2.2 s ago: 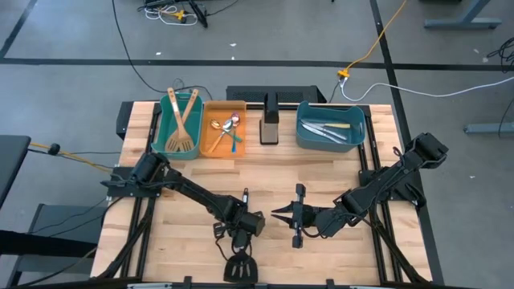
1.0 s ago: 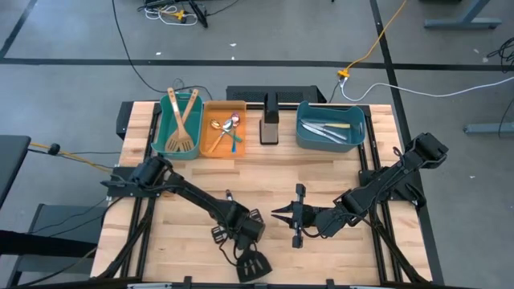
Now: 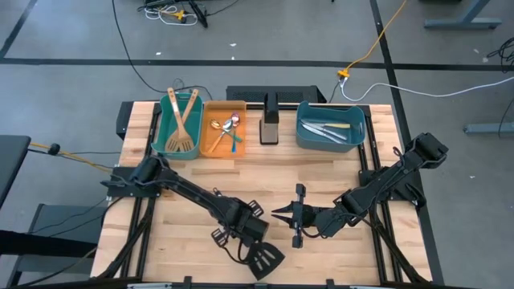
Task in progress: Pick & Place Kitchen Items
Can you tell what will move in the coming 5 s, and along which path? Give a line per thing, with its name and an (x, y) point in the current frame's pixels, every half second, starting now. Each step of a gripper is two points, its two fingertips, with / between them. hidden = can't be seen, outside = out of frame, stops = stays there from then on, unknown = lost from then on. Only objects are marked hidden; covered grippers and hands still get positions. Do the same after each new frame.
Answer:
black slotted spatula: (245, 231) (237, 223) (229, 215) (219, 202) (202, 173) (186, 143) (173, 125) (165, 116) (164, 111) (167, 107) (169, 105)
robot's left gripper: (242, 225)/(238, 228) (242, 222)/(238, 225) (232, 208)/(229, 212) (214, 199)/(212, 204) (197, 165)/(197, 170) (184, 139)/(186, 143) (172, 127)/(175, 130) (163, 121)/(167, 123) (161, 115)/(165, 116) (167, 110)/(171, 112) (168, 109)/(172, 110)

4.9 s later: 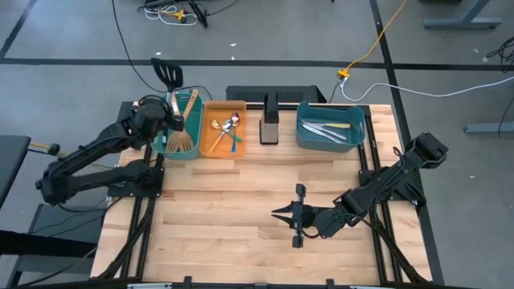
black slotted spatula: (168, 104) (173, 110) (181, 113) stops
robot's left gripper: (168, 108)/(172, 109) (173, 116)/(177, 116) (171, 118)/(178, 118) (190, 117)/(195, 119) (206, 130)/(208, 133) (215, 154)/(215, 158) (219, 171)/(218, 177) (216, 184)/(214, 190) (211, 177)/(210, 183) (196, 172)/(194, 178) (194, 172)/(193, 178)
robot's right gripper: (272, 215)/(272, 212) (272, 216)/(272, 213) (272, 216)/(272, 213) (272, 216)/(272, 213) (272, 216)/(272, 213) (272, 216)/(272, 213) (272, 216)/(272, 213) (270, 216)/(270, 213) (273, 209)/(273, 206) (294, 196)/(295, 193) (306, 190)/(306, 188)

